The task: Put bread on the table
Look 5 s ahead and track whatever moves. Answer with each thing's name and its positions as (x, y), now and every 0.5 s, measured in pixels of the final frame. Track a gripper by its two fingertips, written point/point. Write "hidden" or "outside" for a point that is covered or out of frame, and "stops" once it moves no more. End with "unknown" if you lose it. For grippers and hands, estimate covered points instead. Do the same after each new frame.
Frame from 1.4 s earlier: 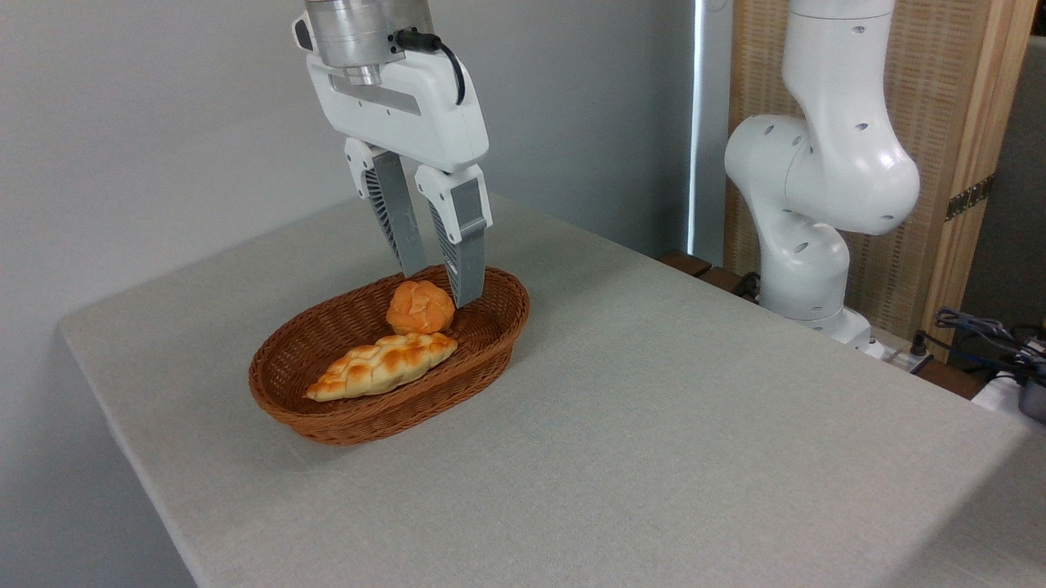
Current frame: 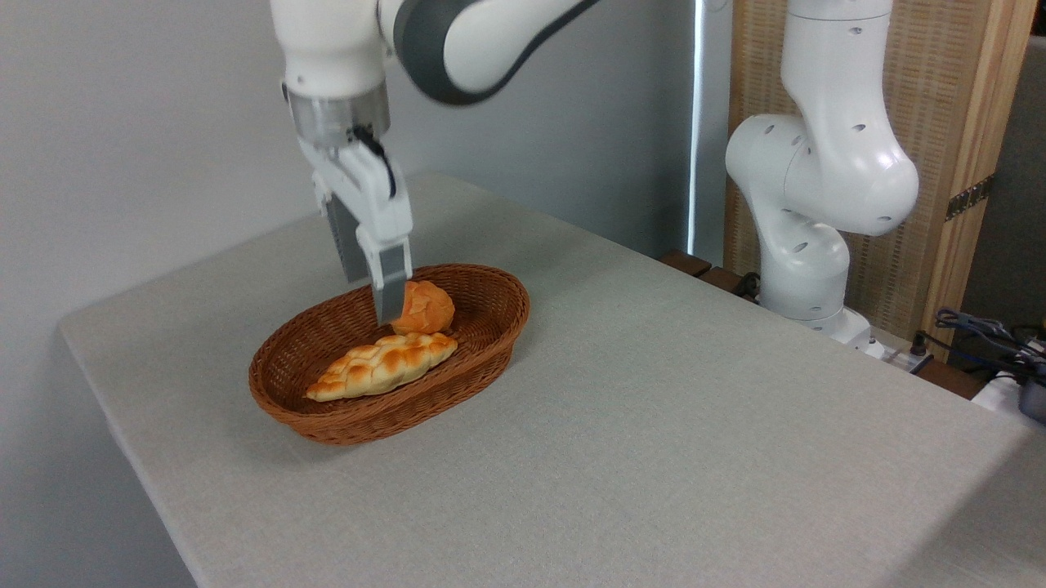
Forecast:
long braided bread loaf: (382, 366) (382, 366) (382, 366) (382, 367) (382, 366) (380, 360) (371, 335) (409, 380) (442, 428) (449, 442) (458, 464)
robot gripper: (358, 279)/(389, 322) (366, 338)/(397, 379) (371, 350)/(400, 387) (378, 358)/(396, 382) (379, 357)/(395, 379) (375, 348)/(391, 370) (365, 323)/(381, 343) (403, 365)/(422, 388) (436, 412)/(458, 439) (443, 429)/(466, 458) (428, 403)/(455, 435)

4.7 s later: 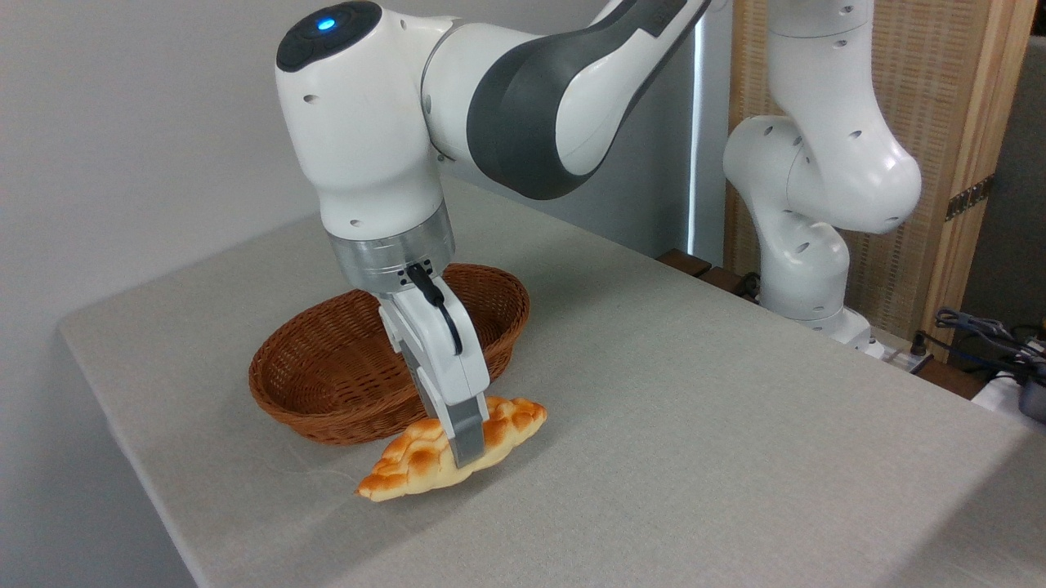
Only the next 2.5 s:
long braided bread loaf: (451, 448) (463, 475) (474, 502) (484, 524) stops
robot gripper: (446, 436)/(469, 466) (416, 381)/(445, 414) (387, 326)/(421, 363) (364, 283)/(405, 321) (371, 285)/(420, 319) (379, 279)/(438, 317)

